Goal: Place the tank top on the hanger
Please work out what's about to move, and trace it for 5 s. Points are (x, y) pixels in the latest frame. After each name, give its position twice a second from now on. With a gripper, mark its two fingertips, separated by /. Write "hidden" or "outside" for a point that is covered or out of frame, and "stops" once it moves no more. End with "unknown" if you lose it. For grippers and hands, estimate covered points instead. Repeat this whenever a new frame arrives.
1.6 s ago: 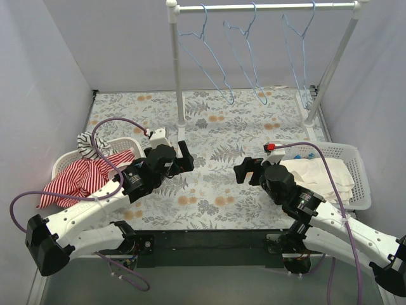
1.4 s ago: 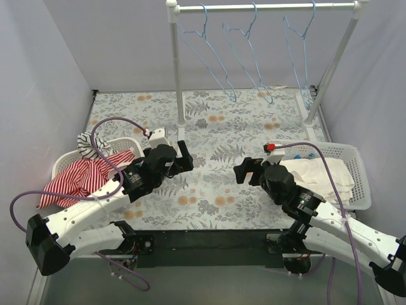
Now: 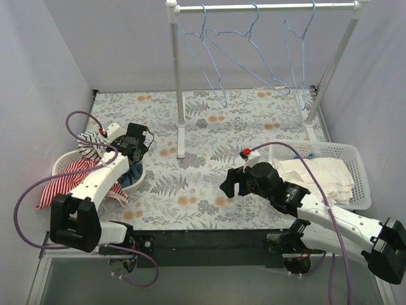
red and white striped tank top: (86, 180) (100, 168) (114, 155) (136, 139) (161, 128) (189, 153) (192, 162) (192, 165) (192, 166) (192, 165) (194, 161)
robot's left gripper: (123, 163)/(136, 151) (121, 144)/(122, 143) (114, 99)/(115, 98) (142, 70)/(143, 69) (160, 35)/(161, 34) (184, 132)/(184, 131) (174, 189)/(178, 186) (201, 187)/(206, 188) (196, 196)/(205, 199) (194, 193)/(195, 193) (193, 169)/(194, 169)
robot's right gripper: (220, 185)/(236, 179) (218, 185)/(233, 178) (217, 175)/(232, 168) (217, 165)/(233, 157) (221, 155)/(238, 148) (226, 159)/(242, 154) (219, 189)/(233, 186) (224, 180)/(235, 180) (230, 178)/(241, 178) (228, 184)/(239, 183) (214, 180)/(225, 179)

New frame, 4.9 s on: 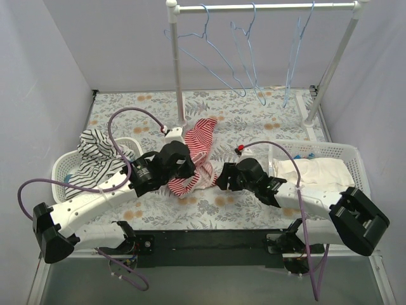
red and white striped tank top: (193, 161) (199, 155) (204, 149) (210, 141) (211, 156) (212, 171) stops
robot's left gripper: (194, 166)/(195, 166) (189, 163)/(190, 163) (167, 131)/(169, 130) (176, 92)/(177, 91) (178, 150)/(179, 150) (187, 147)/(200, 145) (211, 80)/(229, 77) (209, 69)/(226, 67) (199, 62)/(205, 62) (202, 71)/(204, 71) (200, 63)/(201, 63)
robot's right gripper: (216, 181)/(227, 180) (214, 178)/(214, 178) (234, 136)/(234, 136) (260, 88)/(260, 88) (239, 158)/(239, 158) (228, 173)/(243, 171) (230, 179)/(244, 176) (230, 182)/(244, 178) stops

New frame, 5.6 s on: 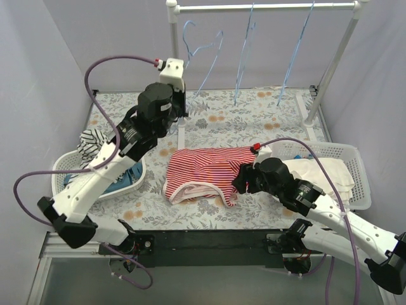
light blue wire hanger: (195, 73) (186, 147) (185, 162) (185, 165) (183, 168) (187, 167) (191, 169) (193, 171) (195, 173) (198, 172) (205, 171)
robot's left gripper: (184, 93)/(185, 94) (169, 159)/(170, 160) (166, 174)/(167, 174) (171, 178)/(172, 179) (169, 182)/(170, 182) (173, 181)/(174, 181) (172, 178)/(173, 179) (175, 181)/(176, 182) (180, 183)/(181, 184) (185, 182)/(186, 182) (195, 181)/(196, 181)
robot's right gripper: (232, 182)/(244, 178) (232, 203)/(239, 199) (226, 201)/(234, 196) (226, 197)/(227, 197) (237, 162)/(237, 162) (237, 155)/(237, 155) (241, 154)/(241, 154) (241, 151)/(241, 151) (239, 150)/(239, 150) (239, 147)/(240, 147) (239, 149)/(247, 148)

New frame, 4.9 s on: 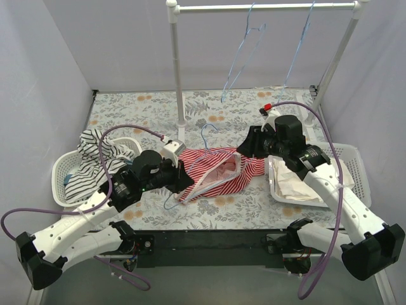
light blue wire hanger: (203, 171) (209, 170) (212, 171) (219, 176) (224, 180) (228, 181) (229, 180) (229, 180) (229, 180) (229, 180) (235, 173)
robot's left gripper: (194, 181)/(195, 182) (201, 180)/(202, 180) (204, 181)/(205, 182) (209, 184)/(210, 184) (212, 190)/(213, 191) (216, 190)/(217, 190) (212, 182)/(219, 188) (193, 175)/(201, 175) (184, 200)/(192, 199) (189, 200)/(195, 200) (192, 193)/(193, 193)
robot's right gripper: (237, 149)/(245, 148) (240, 158)/(247, 157) (241, 161)/(241, 161) (235, 157)/(241, 155) (229, 159)/(241, 151) (221, 160)/(229, 155) (226, 156)/(226, 156) (226, 157)/(226, 157) (225, 158)/(225, 158) (226, 157)/(226, 157) (236, 149)/(236, 149)

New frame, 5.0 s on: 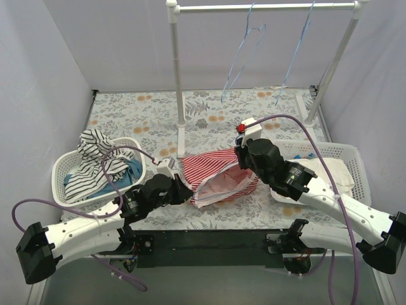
red and white striped tank top: (219, 177) (222, 176) (222, 176) (216, 180) (215, 170) (214, 156) (214, 175) (214, 177) (213, 177) (209, 179) (206, 173)
light blue wire hanger: (235, 173) (234, 162) (233, 153) (230, 152) (230, 134) (229, 108) (214, 138) (214, 141) (213, 143) (208, 146) (197, 138)
robot's left gripper: (192, 192)/(193, 192) (193, 188)/(194, 188) (190, 154)/(191, 153) (181, 157)/(191, 156) (163, 131)/(181, 133) (164, 98)/(187, 107) (181, 131)/(197, 142) (180, 153)/(192, 162) (189, 164)/(190, 165) (186, 168)/(187, 169) (176, 162)/(177, 163)
robot's right gripper: (237, 149)/(237, 149) (242, 143)/(242, 143) (234, 127)/(234, 127) (232, 125)/(232, 125) (228, 107)/(228, 107) (229, 74)/(229, 74) (213, 108)/(213, 108) (212, 111)/(212, 111) (211, 112)/(211, 112) (207, 123)/(216, 116) (219, 131)/(236, 120)

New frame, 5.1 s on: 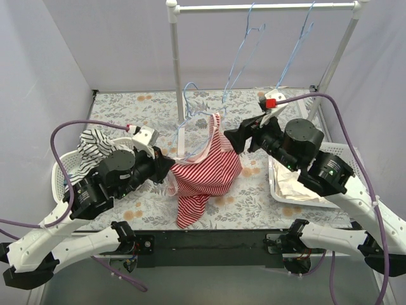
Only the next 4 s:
red and white striped tank top: (205, 171) (201, 144) (202, 116) (203, 105) (202, 104) (199, 108) stops
light blue wire hanger: (193, 134) (193, 91) (199, 58) (200, 47) (197, 49) (194, 57) stops
robot's left gripper: (173, 159)/(175, 159) (180, 119)/(182, 120) (190, 85)/(193, 85) (190, 77)/(192, 77) (187, 69)/(189, 69) (186, 79)/(189, 79) (161, 76)/(189, 78) (188, 149)/(209, 155) (188, 188)/(209, 191)
robot's right gripper: (225, 131)/(242, 121) (231, 151)/(247, 143) (229, 186)/(241, 178) (229, 194)/(240, 186) (227, 197)/(238, 188) (225, 196)/(237, 188) (222, 193)/(234, 183) (227, 186)/(241, 176) (227, 190)/(242, 181)

